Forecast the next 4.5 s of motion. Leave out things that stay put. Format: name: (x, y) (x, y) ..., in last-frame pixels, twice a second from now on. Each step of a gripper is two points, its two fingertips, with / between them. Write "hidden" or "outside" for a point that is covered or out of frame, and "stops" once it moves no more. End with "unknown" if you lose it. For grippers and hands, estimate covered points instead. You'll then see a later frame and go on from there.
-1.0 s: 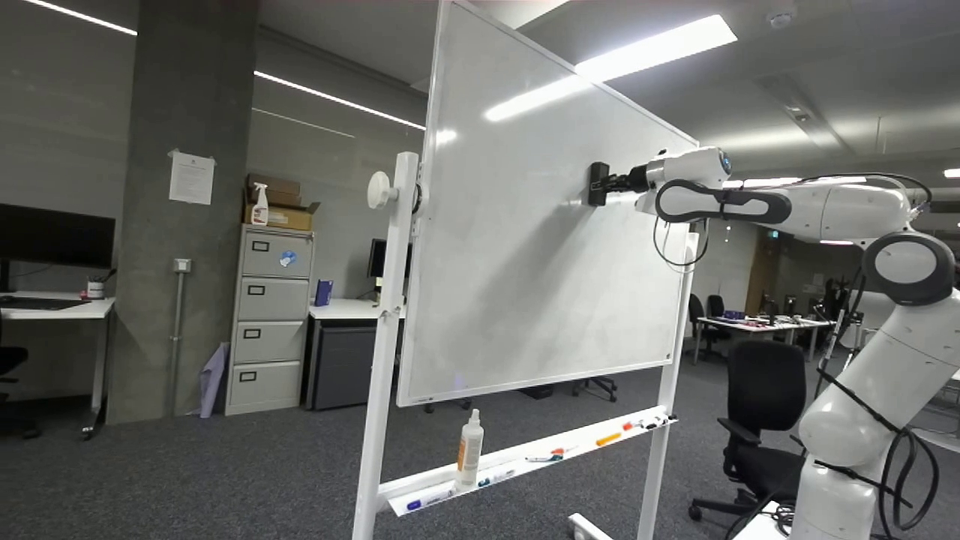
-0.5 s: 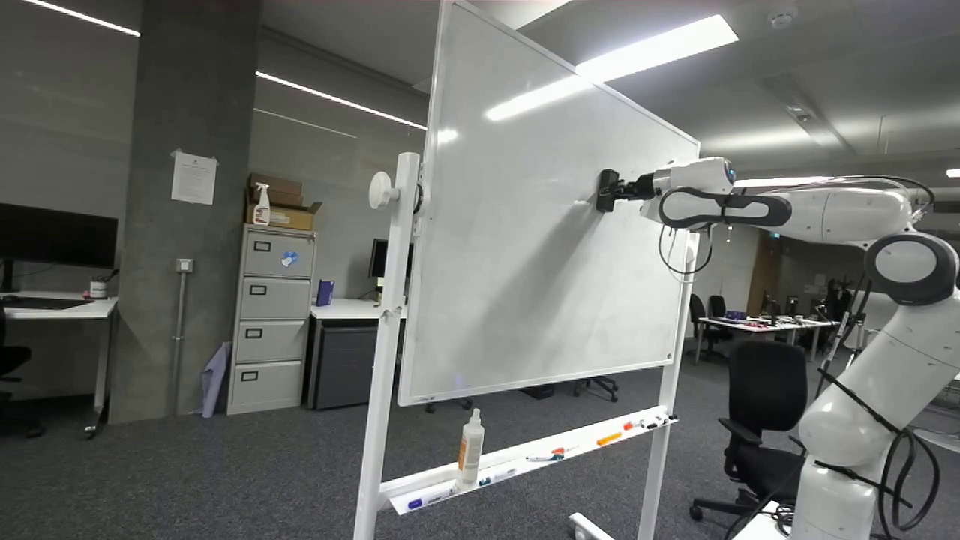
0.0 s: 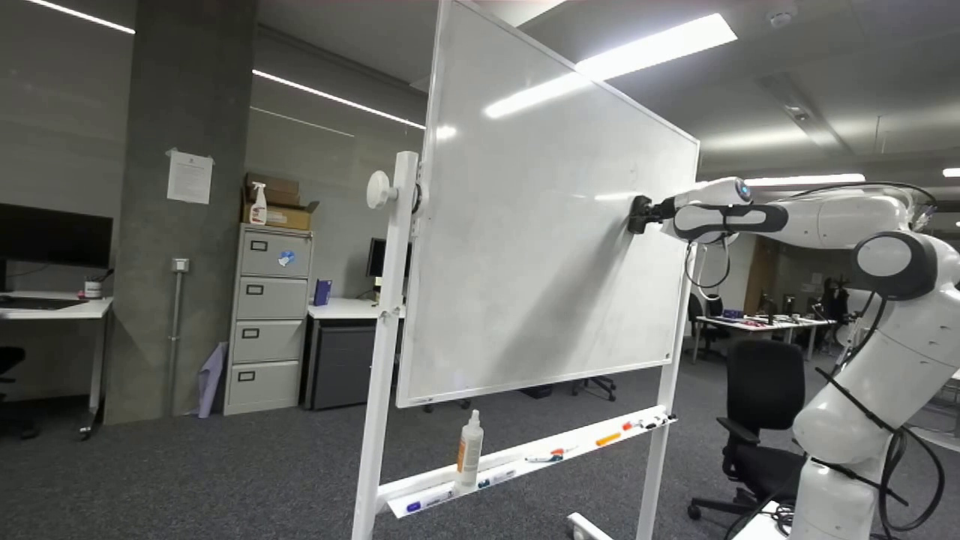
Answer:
black whiteboard eraser: (639, 214) (638, 217) (625, 211) (597, 204) (561, 213) (562, 205) (568, 195) (578, 183) (602, 171) (624, 168)
gripper: (643, 220)/(632, 216) (644, 223)/(633, 219) (628, 217)/(618, 213) (599, 210)/(591, 208) (559, 219)/(553, 218) (557, 221)/(551, 219) (563, 211)/(557, 208) (579, 189)/(571, 184) (605, 176)/(595, 170) (631, 174)/(621, 168)

